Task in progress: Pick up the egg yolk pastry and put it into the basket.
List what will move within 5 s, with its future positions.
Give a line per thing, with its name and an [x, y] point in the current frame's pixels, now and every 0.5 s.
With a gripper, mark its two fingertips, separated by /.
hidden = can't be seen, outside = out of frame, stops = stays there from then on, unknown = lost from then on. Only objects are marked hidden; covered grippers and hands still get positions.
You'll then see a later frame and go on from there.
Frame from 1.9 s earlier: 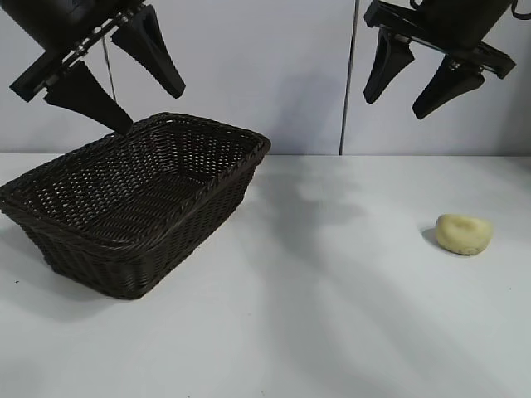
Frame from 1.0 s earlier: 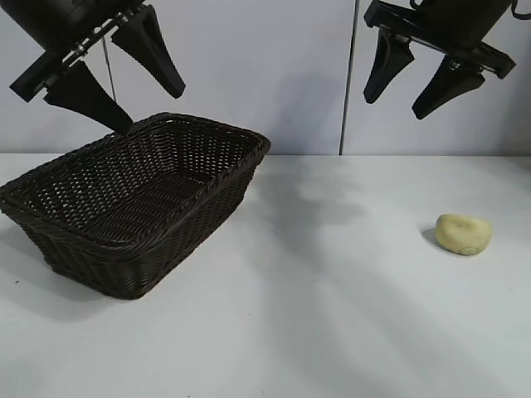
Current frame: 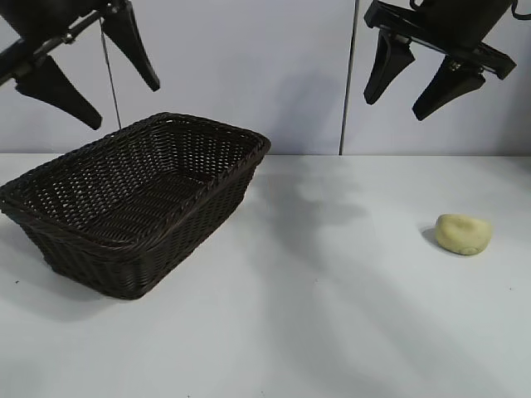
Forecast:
dark wicker basket: [135, 203] [135, 203] [135, 203] [135, 203] [135, 203] [148, 202] [168, 200] [200, 196] [221, 201] [235, 212] [248, 222]
left gripper: [97, 126]/[156, 88] [30, 180]/[102, 141] [12, 229]/[72, 176] [21, 235]/[75, 186] [34, 263]/[82, 219] [49, 262]/[83, 229] [65, 243]/[80, 226] [82, 224]/[95, 215] [100, 218]/[113, 212] [120, 219]/[132, 213] [139, 221]/[151, 215]

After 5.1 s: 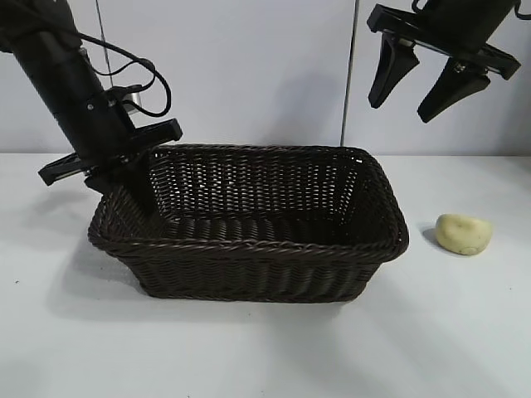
left gripper: [139, 220]/[152, 214] [119, 206]/[164, 194] [97, 174]/[159, 155] [84, 127]/[148, 103] [89, 122]/[154, 91] [105, 150]/[169, 113] stops
right gripper: [374, 106]/[424, 120] [374, 106]/[423, 120] [373, 105]/[423, 119] [373, 105]/[423, 119] [374, 106]/[423, 120] [374, 107]/[424, 121] [384, 110]/[434, 123] [467, 119]/[521, 133] [466, 169]/[522, 184] [451, 218]/[501, 232] [454, 225]/[481, 230]

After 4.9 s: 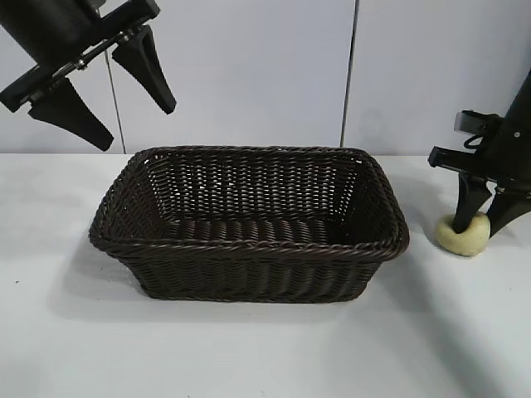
yellow egg yolk pastry: [464, 234] [435, 196] [407, 158] [379, 120] [337, 164] [295, 211] [276, 233] [276, 236] stops
right gripper: [458, 231]/[485, 236] [430, 194]/[457, 195] [403, 156]/[428, 154] [375, 118]/[399, 114] [332, 145]/[358, 143] [289, 174]/[316, 176] [281, 172]/[318, 178] [302, 146]/[353, 156] [328, 118]/[389, 132] [363, 90]/[424, 106] [363, 90]/[424, 107]

